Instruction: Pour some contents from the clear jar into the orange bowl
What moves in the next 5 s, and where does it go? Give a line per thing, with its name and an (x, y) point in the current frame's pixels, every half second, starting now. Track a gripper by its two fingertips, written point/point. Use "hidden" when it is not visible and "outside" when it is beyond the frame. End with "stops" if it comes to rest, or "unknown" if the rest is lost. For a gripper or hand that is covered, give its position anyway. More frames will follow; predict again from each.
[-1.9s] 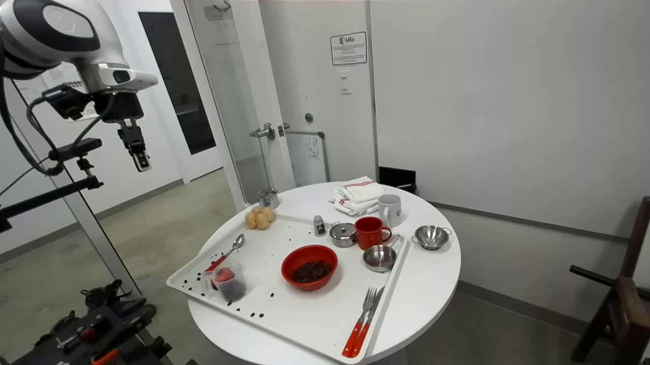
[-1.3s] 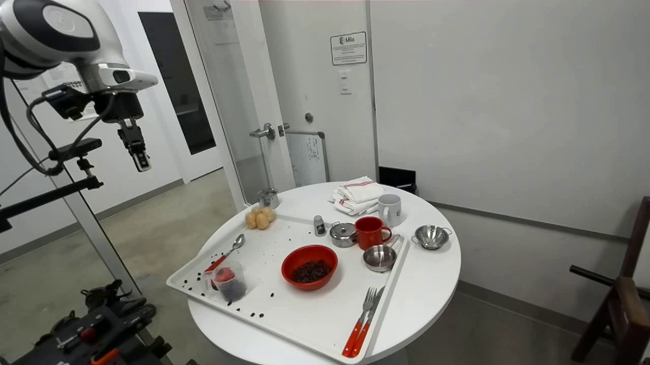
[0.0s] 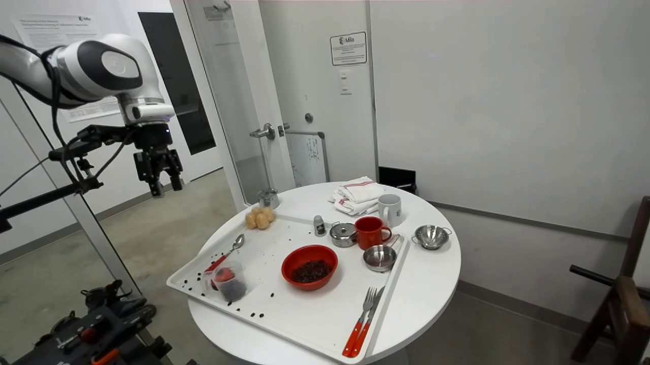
gripper: (160, 197)/(178, 190) (170, 237)/(191, 229) (175, 249)/(192, 242) (179, 256)/(194, 248) (190, 264)/(204, 256) (197, 273)/(211, 264) (195, 274)/(210, 266) (188, 259)/(203, 253) (188, 261)/(203, 255) (188, 261)/(203, 255) (191, 256)/(208, 249)

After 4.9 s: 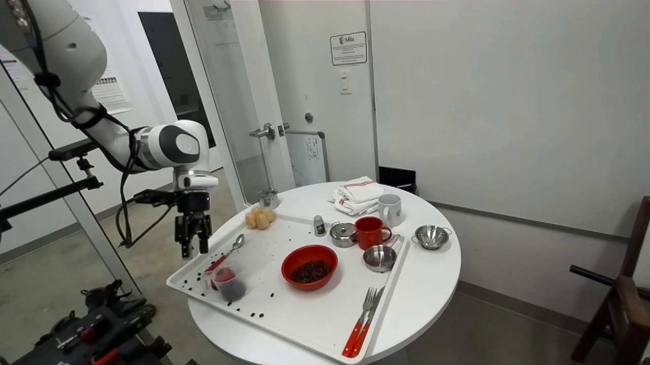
clear plastic jar: (229, 281) (229, 281) (229, 281) (229, 282) (230, 283) (231, 283) (231, 284) (239, 262) (249, 240) (251, 237) (269, 225)
gripper: (188, 259)/(204, 253) (198, 256)/(215, 246) (196, 279)/(214, 269) (202, 294)/(209, 288) (200, 295)/(211, 286) (203, 294)/(210, 288) (206, 292)/(209, 288) (216, 268)/(219, 265) (225, 248)/(228, 245) (225, 242)/(228, 240) (248, 221)/(252, 219)

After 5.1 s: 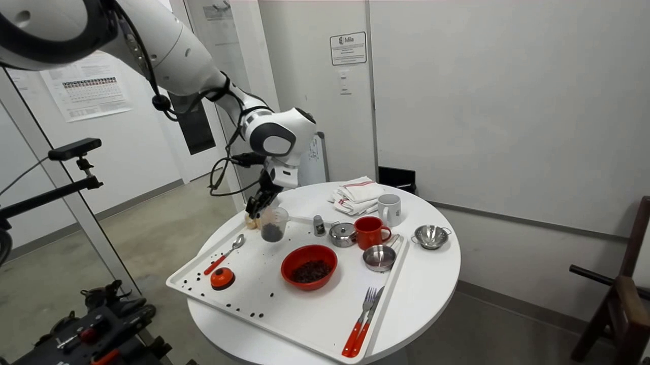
clear plastic jar: (272, 223) (280, 230) (281, 235) (294, 227) (296, 223) (278, 220) (268, 215) (264, 209) (260, 203) (274, 197) (276, 194)
gripper: (251, 220)/(255, 217) (257, 224)/(261, 221) (256, 231)/(260, 227) (271, 218)/(277, 215) (282, 207)/(288, 205) (260, 200)/(266, 197) (247, 197)/(254, 194) (241, 192)/(247, 190) (250, 178)/(255, 177) (272, 170)/(277, 170) (274, 168)/(279, 169)

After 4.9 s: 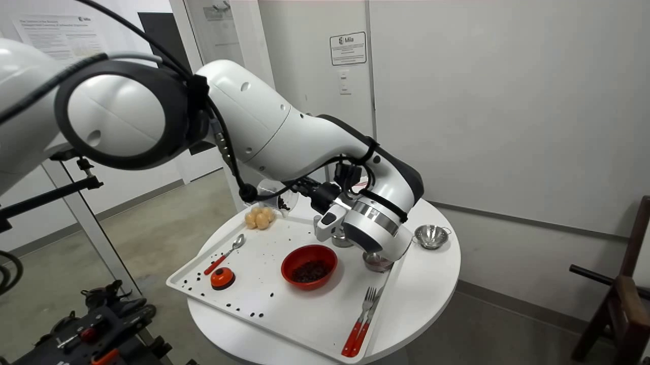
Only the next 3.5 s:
clear plastic jar: (277, 195) (269, 193) (269, 198) (267, 206) (265, 203) (264, 217) (274, 229) (290, 235)
gripper: (275, 169)/(280, 169) (270, 164)/(274, 165) (272, 167)/(277, 168) (265, 181)/(269, 182) (253, 179)/(258, 180) (246, 200)/(251, 199) (252, 229)/(258, 227) (274, 236)/(280, 230)

